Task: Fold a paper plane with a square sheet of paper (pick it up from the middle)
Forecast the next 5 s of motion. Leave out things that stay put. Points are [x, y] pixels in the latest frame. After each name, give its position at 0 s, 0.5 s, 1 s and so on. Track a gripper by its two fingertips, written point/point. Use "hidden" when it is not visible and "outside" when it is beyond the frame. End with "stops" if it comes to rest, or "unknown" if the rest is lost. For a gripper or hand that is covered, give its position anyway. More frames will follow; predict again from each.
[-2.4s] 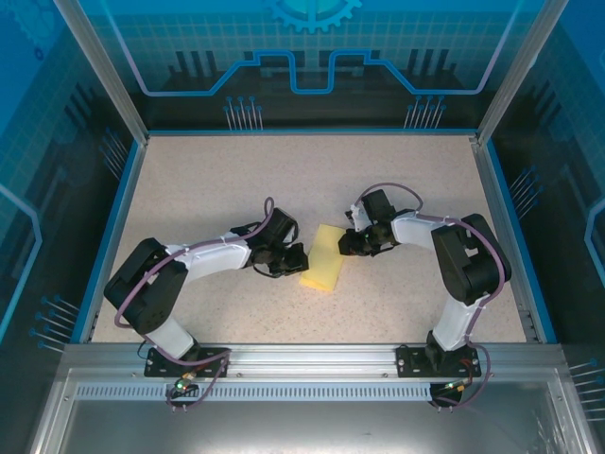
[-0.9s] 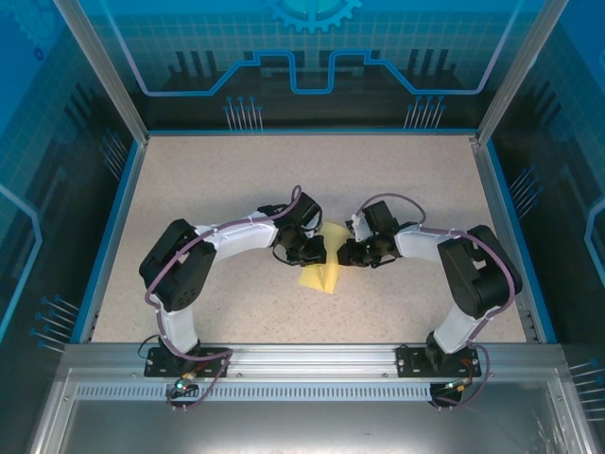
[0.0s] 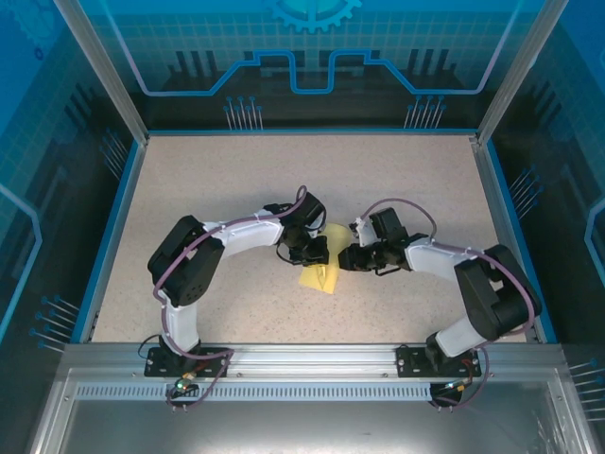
robot's left gripper: [322, 265]/[325, 265] [323, 266]/[325, 265] [324, 265]/[327, 264] [324, 264]/[327, 264] [320, 263]/[328, 262] [316, 244]/[327, 242] stops
robot's right gripper: [337, 263]/[341, 264] [322, 278]/[328, 278] [324, 277]/[331, 276] [322, 272]/[326, 272] [327, 274]/[328, 273] [328, 271]/[330, 271] [327, 268]/[329, 268] [327, 269]/[328, 269] [330, 268]/[332, 268] [333, 268]/[335, 267] [335, 268]/[337, 267]

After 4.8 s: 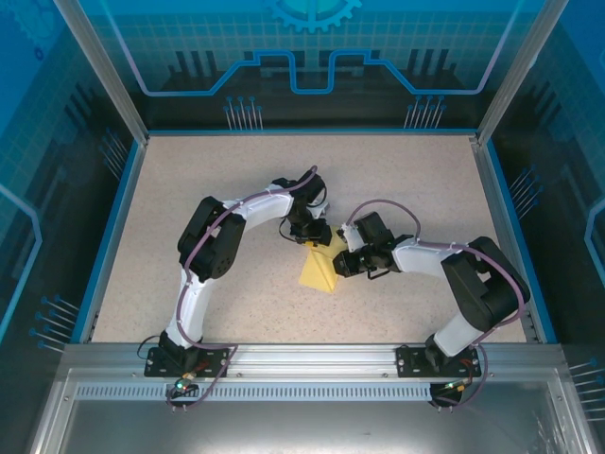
robot's left gripper: [316, 246]/[325, 247] [316, 246]/[325, 247] [316, 246]/[325, 247] [318, 242]/[328, 242] [317, 231]/[327, 231] [320, 252]/[327, 250] [322, 261]/[327, 259] [317, 264]/[323, 262] stops
robot's right gripper: [335, 267]/[337, 267] [336, 268]/[338, 268] [336, 268]/[338, 268] [336, 268]/[338, 267] [335, 267]/[337, 267] [335, 267]/[337, 267] [335, 267]/[337, 267] [335, 267]/[337, 267] [337, 267]/[343, 265] [329, 268]/[332, 267] [325, 279]/[327, 279]

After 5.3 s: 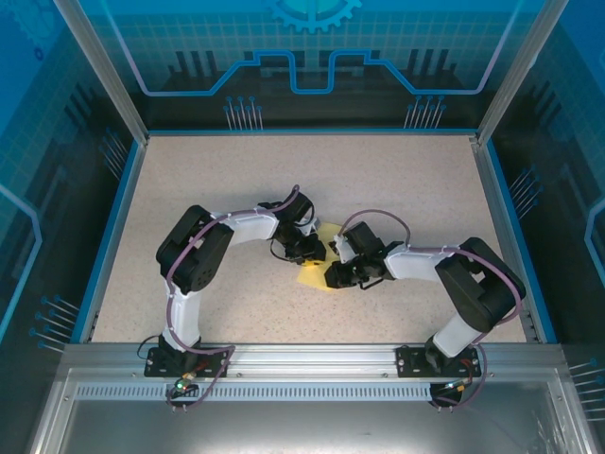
robot's left gripper: [317, 264]/[322, 263] [317, 264]/[322, 263] [317, 264]/[323, 263] [317, 264]/[323, 262] [317, 262]/[323, 261] [311, 239]/[316, 238] [309, 243]/[315, 241] [322, 273]/[327, 271] [320, 268]/[324, 265] [317, 260]/[322, 258] [314, 254]/[319, 252]

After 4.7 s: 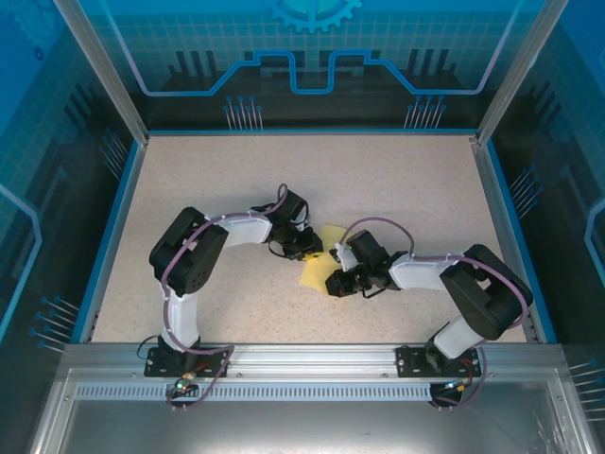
robot's left gripper: [315, 255]/[320, 253] [314, 252]/[318, 250] [314, 252]/[318, 250] [314, 251]/[319, 249] [315, 250]/[320, 248] [315, 250]/[320, 248] [314, 248]/[320, 246] [308, 244]/[317, 241] [309, 261]/[320, 257] [315, 258]/[325, 254] [319, 257]/[323, 256]
robot's right gripper: [327, 290]/[329, 290] [329, 290]/[332, 290] [326, 267]/[328, 267] [333, 269]/[335, 269] [332, 274]/[334, 274] [328, 280]/[329, 280] [330, 283]/[331, 283] stops

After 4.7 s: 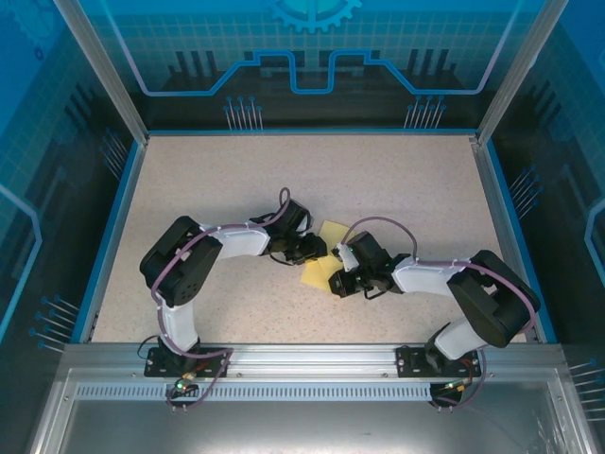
yellow sheet of paper: [326, 256] [327, 257] [328, 256] [326, 247] [326, 241] [329, 238] [331, 237] [329, 236] [331, 233] [332, 230] [332, 235]
robot's left gripper: [316, 258]/[325, 255] [319, 257]/[322, 257] [320, 255]/[320, 255] [319, 241]/[319, 241] [324, 235]/[324, 235] [326, 227]/[326, 227] [326, 229]/[326, 229] [320, 232]/[320, 232] [317, 236]/[319, 235] [311, 239]/[320, 232] [290, 219]/[308, 211]
robot's right gripper: [331, 287]/[332, 286] [331, 287]/[332, 286] [337, 279]/[341, 278] [335, 266]/[347, 270] [334, 254]/[345, 264] [333, 245]/[341, 256] [333, 243]/[337, 252] [336, 244]/[338, 250] [337, 246]/[338, 249] [338, 249]/[338, 249] [360, 236]/[360, 236]

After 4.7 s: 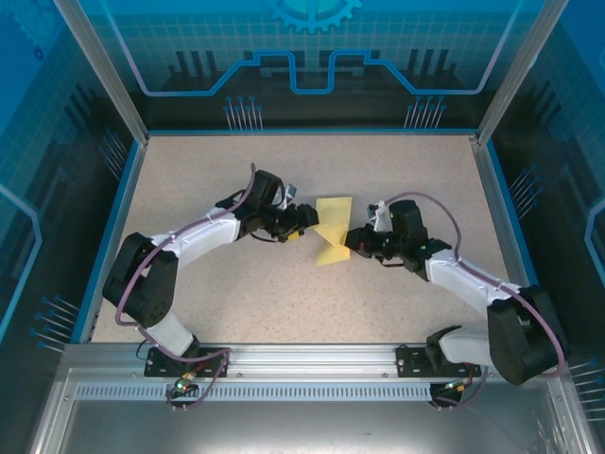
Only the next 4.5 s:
yellow sheet of paper: [333, 229] [332, 239] [331, 250] [331, 260] stops
robot's left gripper: [303, 233]/[318, 224] [278, 217]/[297, 208] [261, 217]/[282, 208] [264, 220]/[284, 210] [275, 231]/[294, 221] [313, 259]/[328, 253] [317, 268]/[329, 265] [314, 270]/[319, 269] stops
robot's right gripper: [342, 241]/[342, 241] [367, 240]/[367, 240] [341, 260]/[343, 258] [321, 282]/[327, 275] [320, 276]/[337, 268] [347, 265]/[358, 265] [348, 264]/[358, 265] [351, 270]/[360, 272] [347, 275]/[358, 278] [344, 275]/[353, 278]

